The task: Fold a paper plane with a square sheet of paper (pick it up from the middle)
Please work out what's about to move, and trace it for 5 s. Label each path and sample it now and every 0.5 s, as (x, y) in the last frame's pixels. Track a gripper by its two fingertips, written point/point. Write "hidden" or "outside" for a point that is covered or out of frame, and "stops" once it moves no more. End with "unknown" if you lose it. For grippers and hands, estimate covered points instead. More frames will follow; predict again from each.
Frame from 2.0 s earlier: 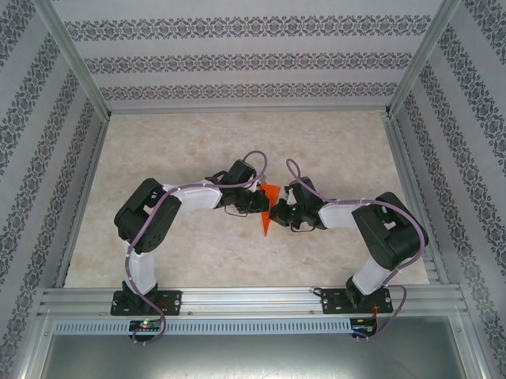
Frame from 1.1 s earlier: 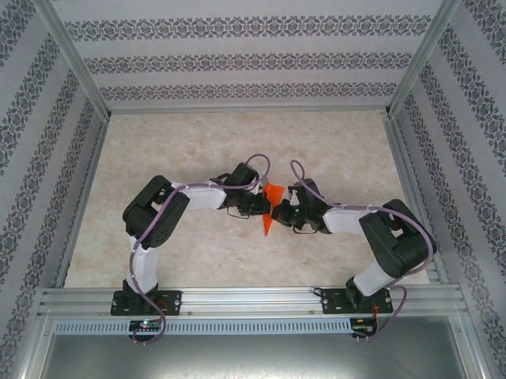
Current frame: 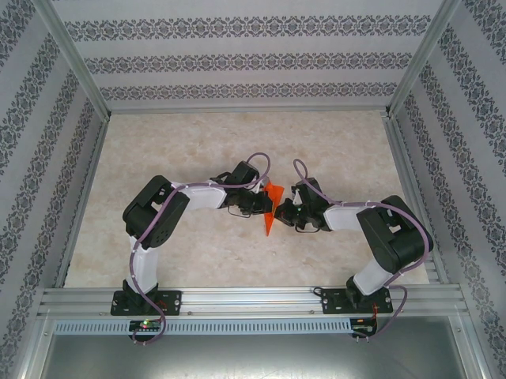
robot's left gripper: (271, 211)/(272, 211) (272, 211)/(274, 211) (271, 210)/(278, 209) (272, 210)/(279, 209) (274, 211)/(276, 210) (274, 211)/(276, 211) (274, 211)/(276, 211) (271, 213)/(274, 213) (270, 210)/(275, 211) (262, 220)/(267, 221) (262, 222)/(267, 223)
robot's right gripper: (274, 216)/(274, 216) (274, 216)/(274, 216) (278, 214)/(278, 214) (285, 208)/(285, 208) (281, 199)/(282, 200) (276, 201)/(279, 203) (278, 203)/(283, 206) (276, 206)/(278, 207) stops

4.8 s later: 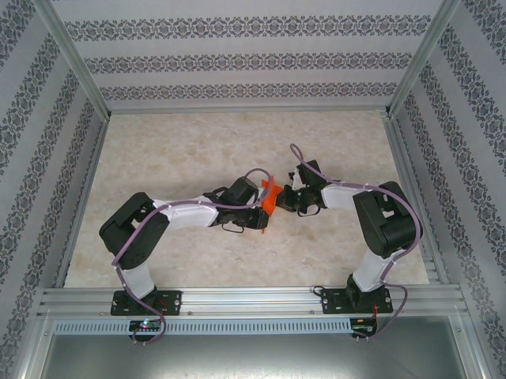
robot's left gripper: (262, 222)/(267, 223) (262, 224)/(266, 225) (261, 223)/(266, 225) (260, 224)/(265, 226) (259, 224)/(264, 227) (258, 224)/(262, 226) (254, 221)/(258, 224) (254, 221)/(257, 224) (252, 219)/(257, 224) (252, 218)/(259, 222) (256, 207)/(259, 207)

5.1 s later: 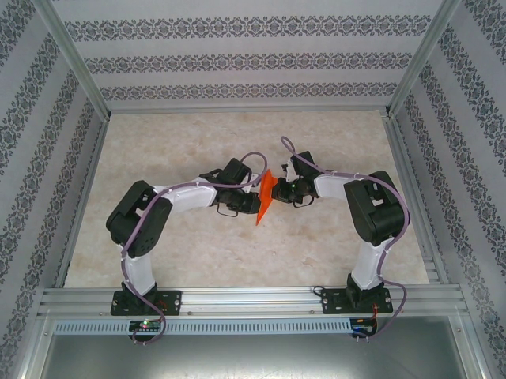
robot's left gripper: (256, 209)/(259, 209) (259, 212)/(261, 213) (259, 213)/(261, 214) (260, 214)/(262, 215) (260, 214)/(262, 215) (260, 214)/(262, 215) (260, 214)/(262, 215) (259, 216)/(261, 217) (257, 219)/(260, 220) (252, 224)/(255, 226) (248, 231)/(250, 232)
robot's right gripper: (273, 197)/(274, 197) (273, 197)/(273, 197) (273, 197)/(274, 197) (274, 197)/(274, 197) (282, 198)/(285, 200) (270, 199)/(270, 199) stops

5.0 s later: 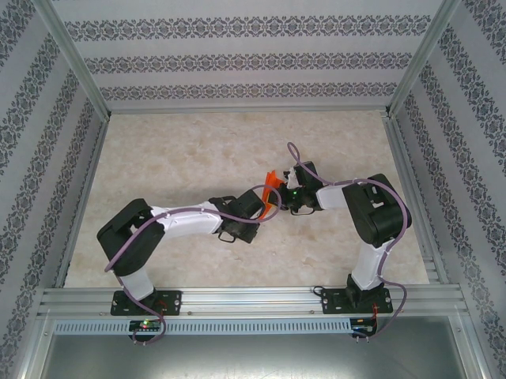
robot's left gripper: (248, 231)/(250, 232) (259, 213)/(262, 214) (260, 217)/(261, 217) (258, 215)/(258, 215) (257, 215)/(258, 215) (256, 214)/(257, 214) (255, 210)/(255, 210) (255, 210)/(255, 210) (254, 210)/(255, 211) (254, 214)/(256, 215) (249, 208)/(258, 212)
robot's right gripper: (268, 202)/(268, 202) (268, 202)/(268, 202) (269, 201)/(269, 201) (269, 194)/(270, 195) (265, 193)/(266, 194) (267, 190)/(268, 190) (270, 184)/(271, 185) (276, 173)/(277, 174) (284, 165)/(285, 166) (299, 155)/(301, 156) (297, 168)/(304, 172)

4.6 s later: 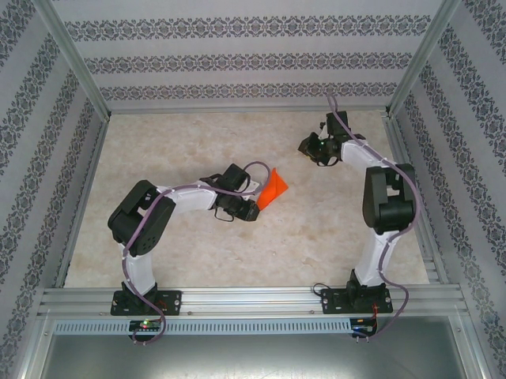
orange folded paper plane: (271, 190) (270, 192) (268, 193) (264, 193) (260, 193) (260, 193) (259, 193) (260, 191) stops
robot's left gripper: (252, 214)/(256, 216) (250, 205)/(260, 209) (252, 203)/(261, 207) (252, 203)/(255, 204) (249, 205)/(251, 205) (249, 205)/(251, 205) (249, 204)/(251, 204) stops
robot's right gripper: (300, 151)/(303, 153) (298, 173)/(305, 177) (298, 180)/(306, 185) (289, 180)/(297, 185) (265, 190)/(273, 196) (258, 196)/(265, 202) (253, 194)/(260, 200) (255, 195)/(261, 202) (254, 198)/(260, 207) (251, 197)/(256, 205) (256, 199)/(259, 203)

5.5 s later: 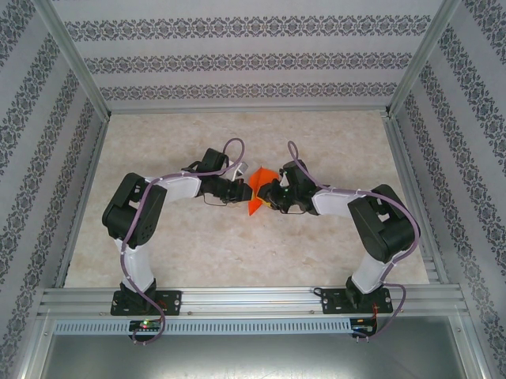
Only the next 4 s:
orange folded paper plane: (261, 187) (262, 187) (264, 189) (261, 197) (255, 197) stops
robot's left gripper: (253, 199)/(254, 198) (252, 199)/(255, 199) (251, 200)/(256, 199) (240, 203)/(247, 202) (232, 210)/(240, 209) (227, 215)/(235, 214) (211, 202)/(224, 201) (175, 176)/(203, 176) (146, 177)/(174, 176)
robot's right gripper: (257, 196)/(260, 199) (257, 197)/(259, 198) (266, 198)/(266, 199) (263, 206)/(265, 206) (257, 207)/(260, 206) (254, 208)/(257, 207) (252, 205)/(262, 203) (274, 185)/(292, 184) (317, 173)/(343, 173)

